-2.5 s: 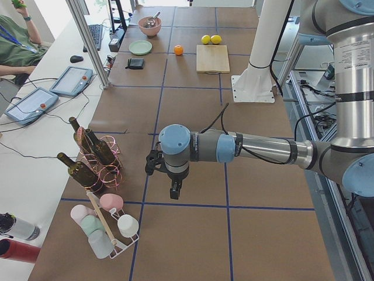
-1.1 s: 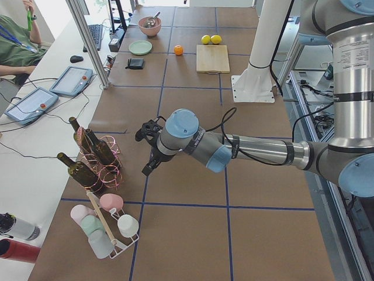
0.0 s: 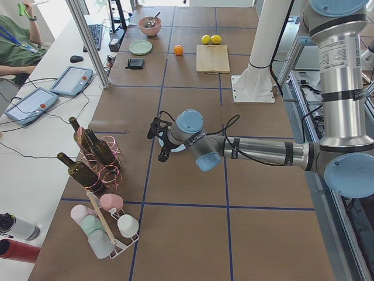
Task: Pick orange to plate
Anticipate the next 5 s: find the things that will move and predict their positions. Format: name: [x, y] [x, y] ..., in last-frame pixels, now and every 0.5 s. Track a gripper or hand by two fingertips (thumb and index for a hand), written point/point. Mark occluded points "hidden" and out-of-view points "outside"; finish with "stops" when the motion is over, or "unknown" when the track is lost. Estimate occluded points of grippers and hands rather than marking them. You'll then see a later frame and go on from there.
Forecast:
light blue plate: [174, 140] [174, 140] [174, 140] [174, 140] [171, 137] [168, 117] [164, 96] [170, 92] [176, 88] [179, 87] [179, 87]
left gripper: [161, 161]/[164, 157] [167, 158]/[169, 154] [173, 155]/[173, 150] [175, 155]/[175, 150] [176, 153]/[176, 148] [172, 132]/[172, 128] [168, 110]/[168, 106] [173, 104]/[173, 101] [178, 100]/[178, 97] [176, 99]/[177, 96] [167, 104]/[169, 100]

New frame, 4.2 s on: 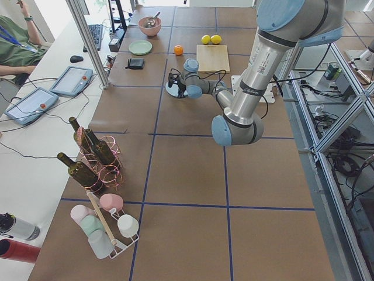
orange: [178, 50] [178, 50] [178, 50] [178, 50] [178, 50] [178, 50] [178, 50] [178, 50] [178, 50] [177, 54] [177, 67]
left gripper: [181, 97]/[181, 94] [172, 102]/[173, 98] [160, 118]/[163, 114] [145, 156]/[149, 150] [158, 188]/[162, 182] [171, 217]/[174, 211] stops
right gripper: outside outside [184, 5]/[184, 3] [181, 6]/[181, 4] [178, 20]/[178, 17] [176, 34]/[175, 30] [178, 41]/[176, 37] [180, 48]/[178, 44] [180, 54]/[178, 49] [178, 58]/[177, 53] [178, 71]/[178, 65]

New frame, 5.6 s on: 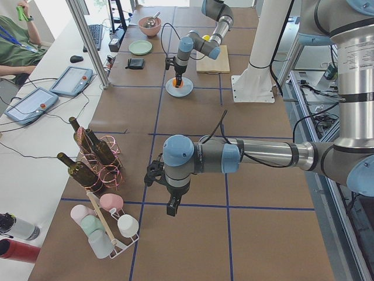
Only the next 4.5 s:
left gripper: [171, 215]/[174, 210] [172, 217]/[175, 211] [173, 219]/[176, 213] [175, 221]/[177, 214] [175, 217]/[177, 211] [175, 213]/[177, 207] [176, 214]/[178, 208] stops
right gripper: [177, 87]/[179, 81] [173, 79]/[174, 73] [169, 71]/[170, 66] [164, 63]/[165, 59] [166, 37]/[167, 33] [168, 12]/[169, 9] [177, 8]/[178, 5] [186, 4]/[186, 2] stops
person's raised hand (left in image): [20, 9]/[18, 5] [22, 8]/[20, 4] [24, 7]/[23, 3] stops

